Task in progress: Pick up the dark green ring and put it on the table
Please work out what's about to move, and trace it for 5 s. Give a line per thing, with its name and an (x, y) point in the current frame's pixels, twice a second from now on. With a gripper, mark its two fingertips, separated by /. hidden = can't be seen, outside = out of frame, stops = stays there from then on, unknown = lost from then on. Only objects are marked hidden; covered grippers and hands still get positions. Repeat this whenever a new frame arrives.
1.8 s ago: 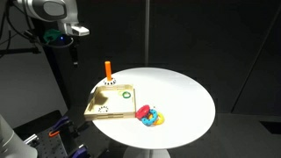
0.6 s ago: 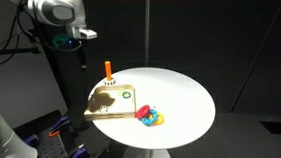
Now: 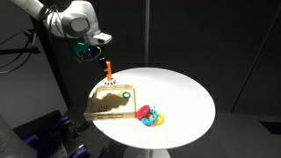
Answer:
gripper: (106, 74)/(102, 69) (109, 76)/(105, 70) (111, 77)/(107, 71) (117, 81)/(113, 75) (125, 88)/(120, 82) (129, 92)/(124, 85) (129, 93)/(124, 87) (128, 96)/(123, 90) (127, 95)/(125, 93) (128, 93)/(128, 93) (130, 94)/(128, 91)

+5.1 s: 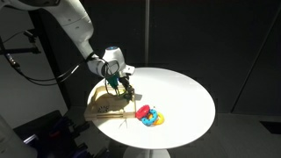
dark green ring: (126, 96) (126, 96) (127, 96) (127, 95) (126, 95) (127, 95) (127, 96) (128, 96) (129, 97) (130, 93) (134, 84)
gripper: (131, 94)/(127, 90) (130, 96)/(125, 90) (129, 97)/(124, 91) (128, 95)/(126, 93) (128, 94)/(127, 93) (128, 95)/(126, 92) (129, 95)/(126, 91) (128, 96)/(126, 93) (128, 95)/(128, 94) (130, 93)/(129, 92) (133, 83)/(132, 82)

